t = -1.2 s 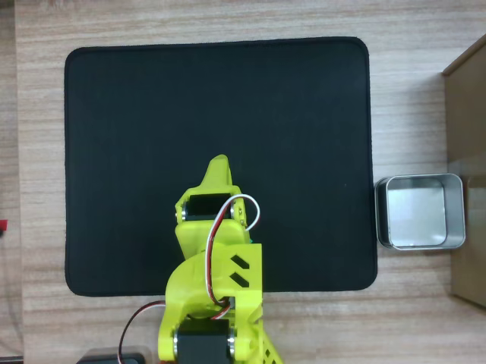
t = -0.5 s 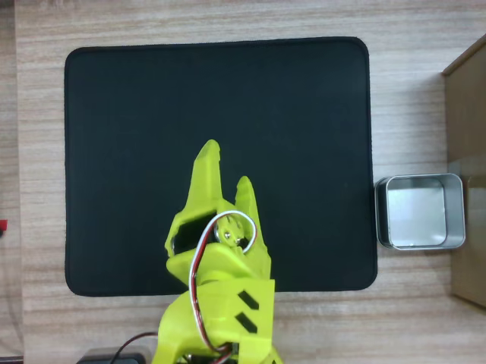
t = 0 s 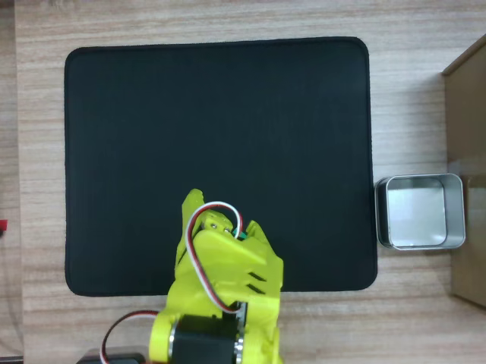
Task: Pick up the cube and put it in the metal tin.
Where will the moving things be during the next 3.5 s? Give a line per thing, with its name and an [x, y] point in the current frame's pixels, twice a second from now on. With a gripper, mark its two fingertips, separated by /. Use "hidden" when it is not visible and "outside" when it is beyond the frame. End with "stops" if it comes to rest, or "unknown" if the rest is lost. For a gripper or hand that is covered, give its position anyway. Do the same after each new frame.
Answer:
small green cube: [241, 240] hidden hidden hidden [357, 183] [449, 187] hidden hidden
gripper: [245, 222]/[205, 193] [257, 256]/[222, 235] [255, 257]/[244, 250] [259, 227]/[250, 218] [362, 189]/[360, 175] [450, 206]/[451, 192] [436, 216]/[431, 190] [438, 191]/[446, 155]

